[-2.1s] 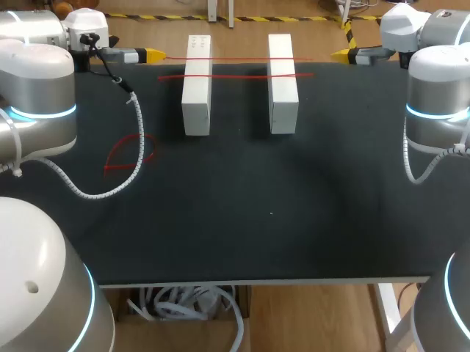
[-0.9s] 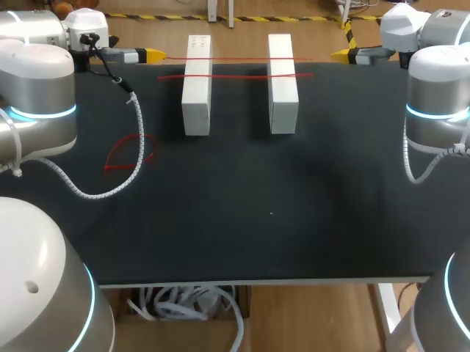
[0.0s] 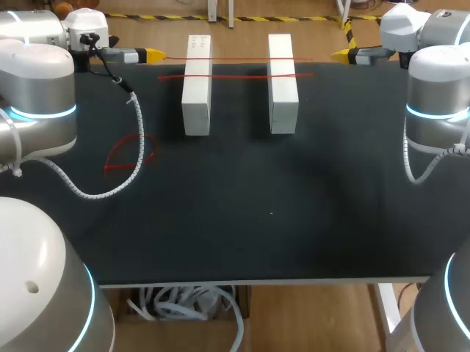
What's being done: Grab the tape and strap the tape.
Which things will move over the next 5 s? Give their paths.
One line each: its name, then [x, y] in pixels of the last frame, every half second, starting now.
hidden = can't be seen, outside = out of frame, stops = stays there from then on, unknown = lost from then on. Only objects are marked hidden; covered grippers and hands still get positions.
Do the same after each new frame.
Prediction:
red zip tie: [236, 76] [236, 76] [236, 76] [236, 76] [236, 76] [236, 76] [236, 76] [237, 76] [237, 75] [239, 64] [244, 45]
looped red zip tie: [131, 153] [131, 153] [131, 153] [131, 153] [131, 153] [131, 153] [131, 153] [131, 153] [131, 153] [132, 150] [140, 141]
robot's left gripper: [139, 46] [150, 57] [153, 62] [159, 67] [161, 74] [160, 73] [160, 76] [161, 77] [161, 70] [163, 52] [175, 23]

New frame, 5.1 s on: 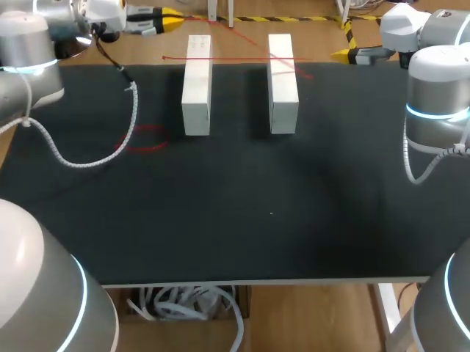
red zip tie: [245, 40] [262, 29] [279, 17] [289, 10] stops
looped red zip tie: [142, 139] [148, 140] [154, 140] stops
robot's left gripper: [178, 16] outside outside stops
robot's right gripper: [356, 38] [356, 38] [356, 38] [356, 38] [356, 38] [362, 34] [357, 37] [344, 37] [323, 26] [339, 32] [330, 25]

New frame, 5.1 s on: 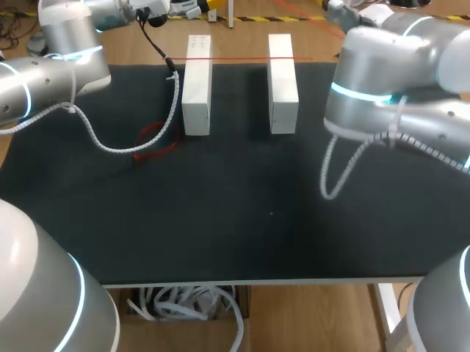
robot's right gripper: [327, 27] [326, 31] [330, 41] [332, 25] [336, 28] [335, 28] [339, 29] [338, 31] [336, 30] [336, 32] [340, 32]

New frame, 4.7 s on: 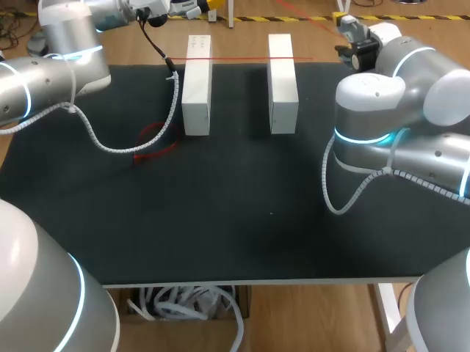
robot's left gripper: outside outside outside outside outside outside outside outside outside outside [230, 1]

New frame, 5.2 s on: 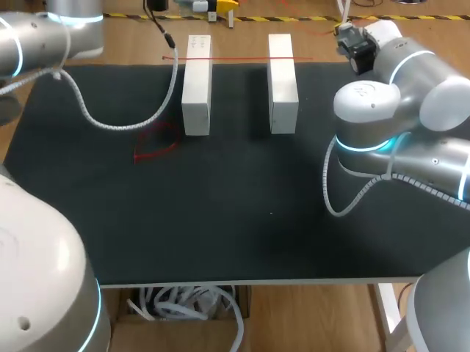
red zip tie: [297, 15] [298, 22] [298, 29] [298, 27] [298, 27] [300, 27] [302, 26] stops
robot's left gripper: [233, 1] outside outside outside outside stops

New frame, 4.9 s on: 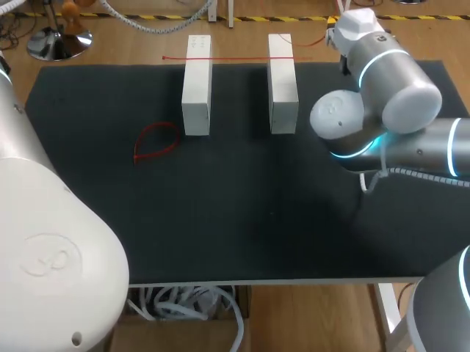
red zip tie: [301, 23] [302, 23] [296, 22] [292, 22] [292, 21] [291, 20] [290, 19] [285, 20] [282, 19] [284, 17] [286, 16]
robot's right gripper: [334, 21] [335, 19] [324, 13] [325, 13] [326, 13] [325, 13] [326, 12] [309, 17] [306, 11] [308, 5] [312, 5]

